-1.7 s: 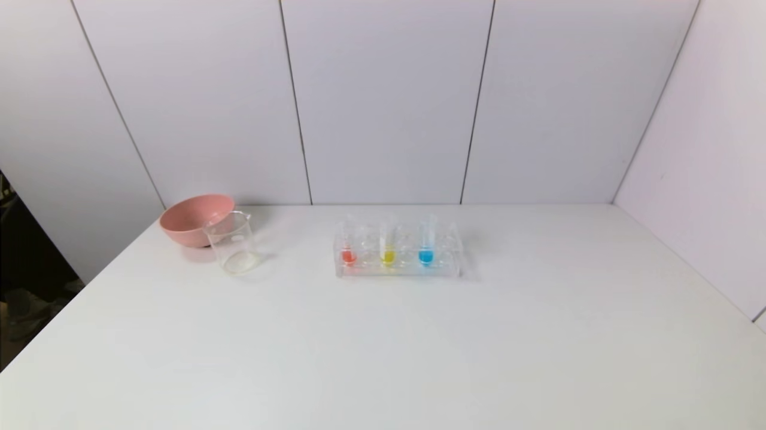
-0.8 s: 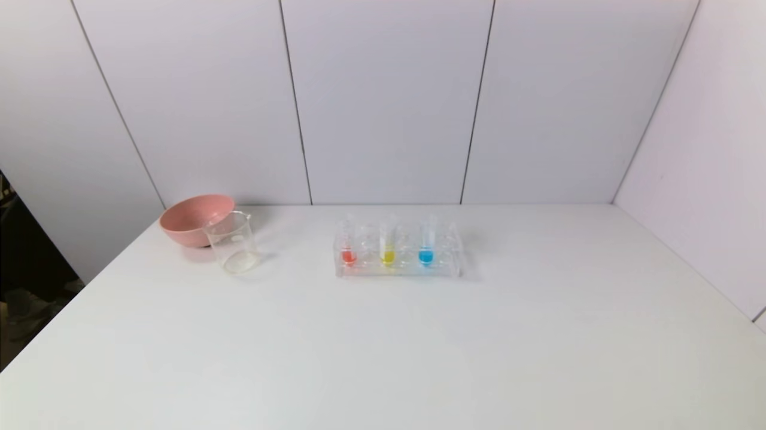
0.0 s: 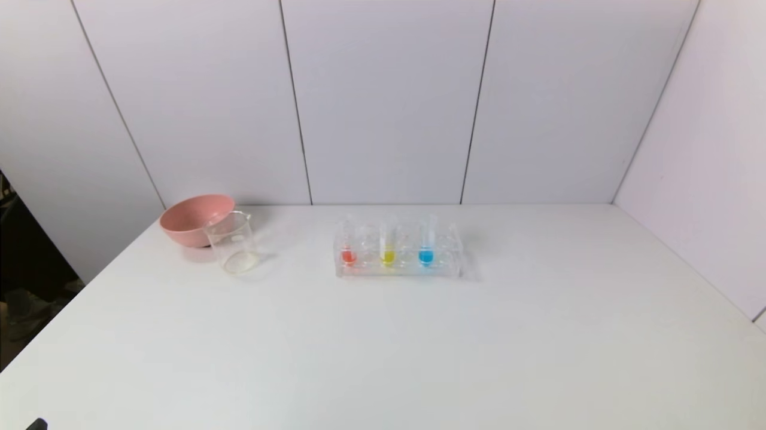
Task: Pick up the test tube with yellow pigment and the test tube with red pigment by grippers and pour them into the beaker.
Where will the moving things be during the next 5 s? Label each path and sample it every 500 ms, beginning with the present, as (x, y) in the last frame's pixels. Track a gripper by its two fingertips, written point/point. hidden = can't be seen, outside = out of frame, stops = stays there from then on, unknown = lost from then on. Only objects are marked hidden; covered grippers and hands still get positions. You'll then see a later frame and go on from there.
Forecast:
test tube with red pigment: (347, 241) (347, 241) (347, 241) (347, 241) (347, 241) (347, 241) (347, 241) (348, 241) (348, 235) (345, 220) (332, 203)
robot's left gripper: outside/(32, 418) (63, 290)/(127, 309) (208, 257)/(263, 276) (287, 233)/(342, 242) (309, 227)/(363, 230) (317, 228)/(369, 230) (328, 234)/(363, 236) (341, 233)/(352, 233) (341, 230)/(352, 230) (338, 209)/(350, 210) (332, 194)/(345, 195)

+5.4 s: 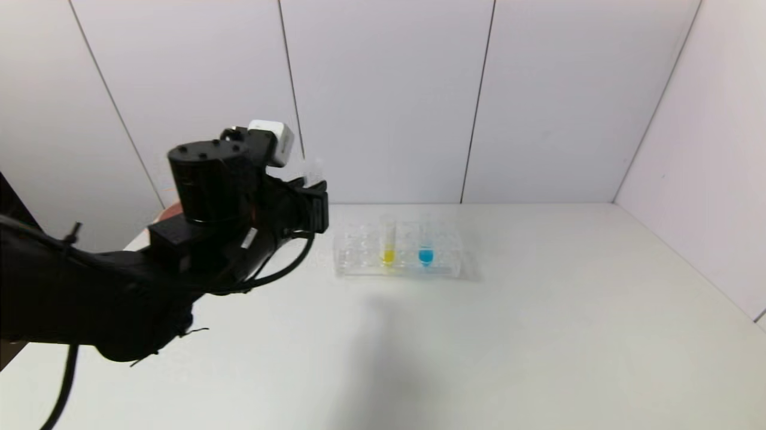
test tube with red pigment: (316, 191) (228, 204) (188, 217) (187, 222) (172, 218) (168, 220) (171, 220) (173, 216) stops
robot's left gripper: (305, 182)/(318, 184) (205, 187)/(216, 189) (176, 207)/(184, 211) (184, 204)/(191, 209) (171, 204)/(177, 210) (167, 209)/(171, 217) (181, 206)/(185, 215) (186, 200)/(189, 210) (187, 196)/(189, 206) (179, 202)/(181, 212) (183, 201)/(184, 212)

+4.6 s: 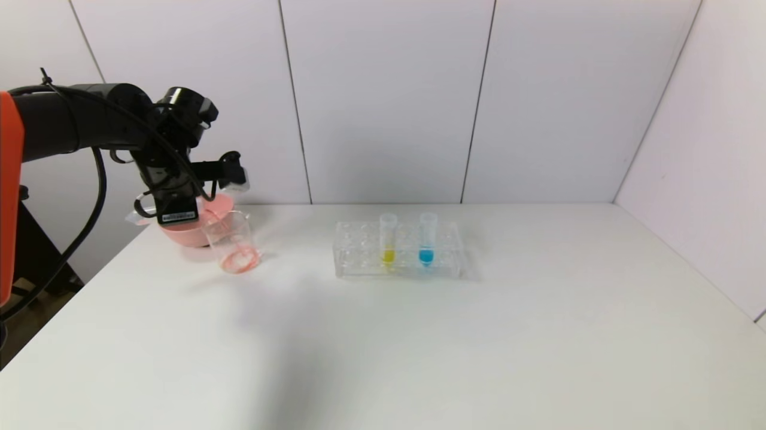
test tube with red pigment: (171, 214) (177, 214) (181, 214) (172, 208) (156, 199) (146, 193) (150, 192) (177, 203) (193, 215) (201, 223) (201, 223)
robot's left gripper: (179, 201)/(180, 212) (183, 203)/(184, 214) (189, 205)/(189, 216) (183, 197)/(186, 207) (155, 175)/(168, 179) (136, 183)/(151, 184) (141, 177)/(155, 175) (165, 185)/(177, 183) (155, 191)/(195, 182) (147, 170)/(202, 160) (146, 150)/(204, 151)

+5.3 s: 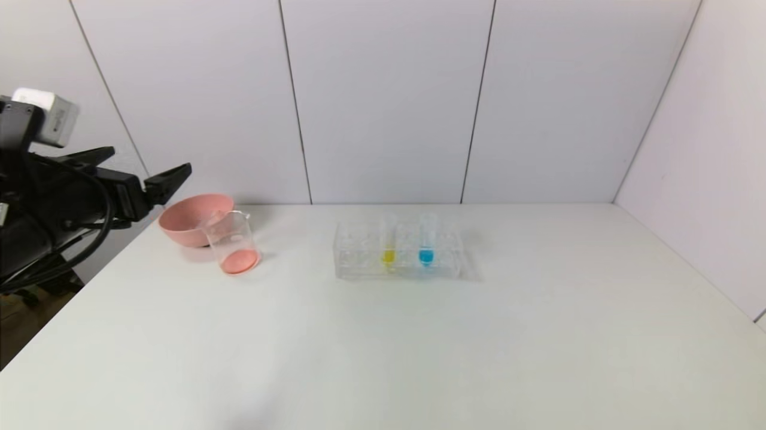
robot's left gripper: (113, 153)/(182, 166) (53, 168)/(136, 187) (160, 217)/(204, 251) (262, 241)/(304, 280) (331, 250)/(395, 267) (358, 241)/(418, 246) (356, 230)/(409, 233) (359, 225)/(410, 227) (370, 224)/(398, 225) (378, 224)/(390, 224) (381, 210)/(392, 211)

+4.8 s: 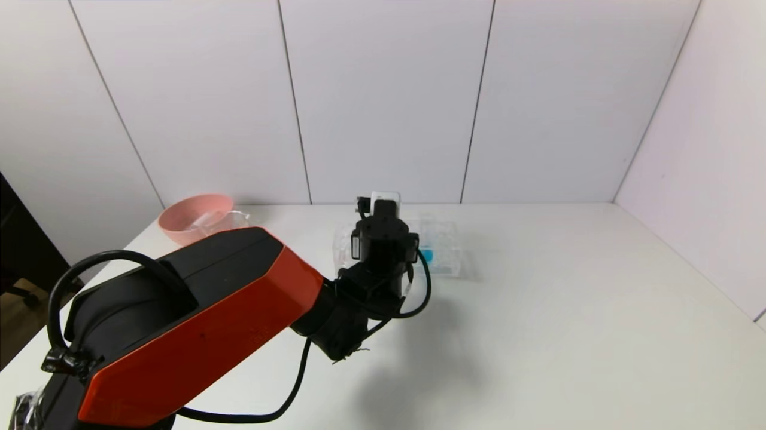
test tube with yellow pigment: hidden hidden (372, 213) (296, 219) (162, 235) (156, 233) (159, 216) (162, 215) (173, 212) (181, 214) (180, 219)
robot's left gripper: (379, 220)/(390, 221) (382, 190)/(394, 191) (376, 185)/(390, 188) (301, 194)/(314, 199) (172, 208)/(182, 213) (164, 212)/(172, 218) (170, 198)/(177, 205) (165, 198)/(170, 205) (191, 198)/(196, 207) (200, 200)/(203, 210) (192, 206)/(195, 217)

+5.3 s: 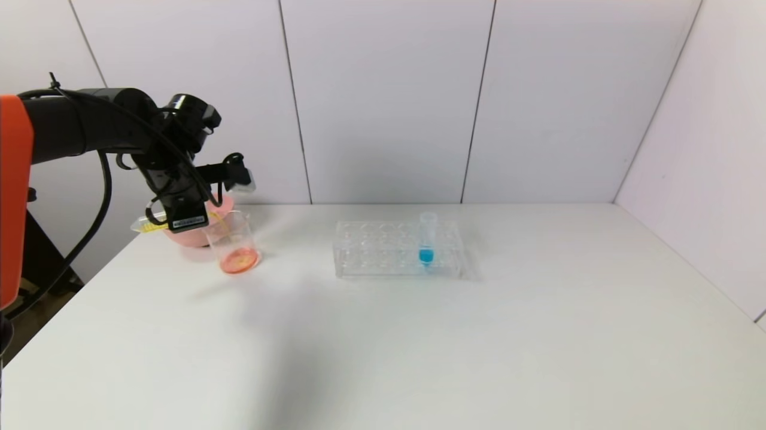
test tube with yellow pigment: (178, 221) (177, 221) (176, 222) (173, 216) (169, 197) (168, 202) (158, 203) (165, 198) (183, 206) (197, 213) (197, 213)
robot's left gripper: (191, 209)/(194, 220) (192, 213)/(194, 224) (186, 217)/(188, 229) (185, 212)/(187, 223) (174, 175)/(184, 182) (165, 187)/(179, 189) (148, 180)/(162, 179) (152, 172)/(165, 170) (141, 170)/(181, 161) (142, 143)/(196, 135) (97, 103)/(166, 97)

